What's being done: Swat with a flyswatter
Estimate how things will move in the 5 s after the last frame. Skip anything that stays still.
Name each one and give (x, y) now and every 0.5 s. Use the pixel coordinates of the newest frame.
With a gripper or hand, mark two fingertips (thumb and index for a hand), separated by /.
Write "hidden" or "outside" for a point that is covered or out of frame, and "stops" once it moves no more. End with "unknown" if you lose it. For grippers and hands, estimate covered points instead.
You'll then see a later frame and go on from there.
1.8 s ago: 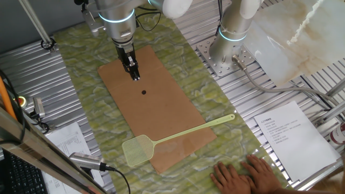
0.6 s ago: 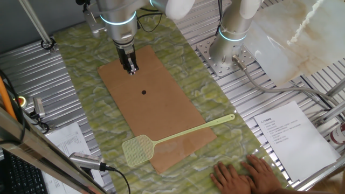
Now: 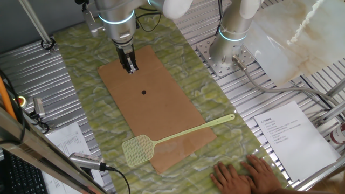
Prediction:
gripper: (130, 73)/(130, 73) (131, 73)/(131, 73) (130, 73)/(130, 73) (130, 73)/(130, 73) (129, 77)/(129, 77) (138, 89)/(138, 89) (137, 92)/(137, 92) (137, 92)/(137, 92) (142, 97)/(142, 97) (150, 102)/(150, 102) (152, 106)/(152, 106)

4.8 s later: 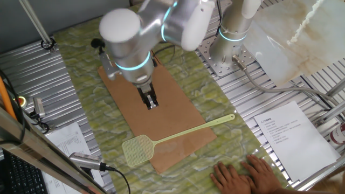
gripper: (151, 106)/(151, 106) (153, 106)/(152, 104) (161, 114)/(159, 110) (172, 122)/(170, 118) (175, 125)/(173, 121) (176, 125)/(174, 121) (189, 126)/(185, 120) (192, 130)/(188, 122) (193, 133)/(189, 126) (196, 133)/(192, 125) (199, 132)/(195, 124)

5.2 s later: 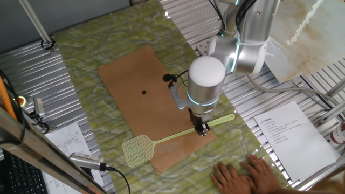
gripper: (200, 133)/(196, 125) (199, 131)/(197, 127) (199, 131)/(197, 127) (199, 131)/(197, 127) (199, 131)/(197, 127) (199, 131)/(197, 127) (199, 131)/(197, 127) (198, 129)/(197, 127) (199, 118)/(198, 116) stops

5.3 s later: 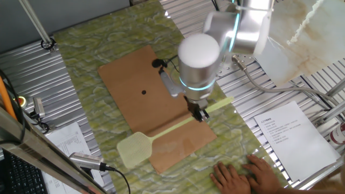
light green flyswatter: (169, 132) (158, 121) (154, 116) (151, 112) (150, 112) (151, 114) (153, 111) (153, 107) (153, 108) (150, 107) (149, 97)
hand on the right: (242, 166)/(248, 156) (228, 148)/(229, 138) (218, 142)/(219, 133) (210, 139)/(211, 131) (205, 138)/(209, 129) (214, 138)/(214, 132) (215, 138)/(213, 133) (213, 138)/(212, 133) (212, 138)/(211, 132) (212, 137)/(209, 131) (212, 132)/(209, 125)
gripper: (195, 116)/(194, 114) (186, 108)/(185, 106) (177, 100)/(176, 98) (175, 92)/(174, 90) (174, 93)/(173, 91) (174, 93)/(172, 91) (174, 89)/(172, 87) (173, 81)/(171, 80) (172, 83)/(170, 82) (173, 85)/(172, 83) (169, 71)/(167, 69)

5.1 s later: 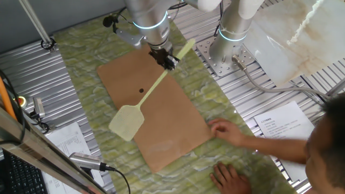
light green flyswatter: (149, 94) (153, 89) (154, 87) (154, 86) (151, 87) (152, 83) (157, 75) (161, 82) (162, 88) (159, 86) (156, 83)
brown cardboard with black dot: (154, 106) (156, 109) (163, 115) (168, 119) (172, 121) (161, 111) (153, 105) (158, 108) (162, 111) stops
hand on the right: (212, 131)/(209, 123) (205, 134)/(209, 126) (216, 141)/(218, 131) (225, 148)/(226, 135) (229, 153)/(231, 140) (216, 141)/(219, 128) (208, 133)/(211, 122) (213, 138)/(216, 126) (217, 143)/(220, 131) (215, 142)/(219, 130) (214, 142)/(218, 130)
gripper: (168, 69)/(167, 68) (167, 59)/(164, 58) (162, 56)/(160, 56) (161, 58)/(159, 57) (161, 59)/(158, 58) (157, 55)/(155, 55) (154, 49)/(152, 49) (155, 54)/(153, 54) (159, 62)/(157, 62) (160, 65)/(158, 65) (158, 60)/(155, 60)

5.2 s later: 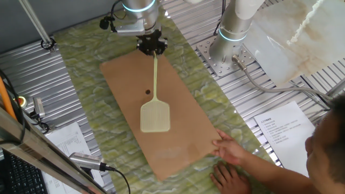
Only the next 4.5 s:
light green flyswatter: (155, 82) (158, 74) (160, 65) (156, 68) (153, 71) (154, 73) (159, 70) (162, 64) (163, 61) (160, 59)
brown cardboard with black dot: (160, 110) (159, 106) (164, 112) (160, 105) (155, 98) (155, 95) (161, 99) (164, 104) (165, 104) (164, 98)
hand on the right: (213, 142)/(217, 130) (212, 139)/(216, 127) (220, 148)/(223, 136) (213, 140)/(217, 128) (207, 132)/(211, 120) (206, 128)/(210, 117) (213, 133)/(217, 123) (217, 138)/(220, 127) (216, 138)/(220, 126) (213, 134)/(217, 123)
gripper: (156, 56)/(154, 56) (151, 46)/(149, 47) (150, 40)/(148, 41) (151, 42)/(148, 42) (155, 50)/(153, 50) (156, 51)/(154, 51) (155, 48)/(153, 48) (156, 40)/(154, 40) (155, 36)/(153, 37) (155, 34)/(153, 34)

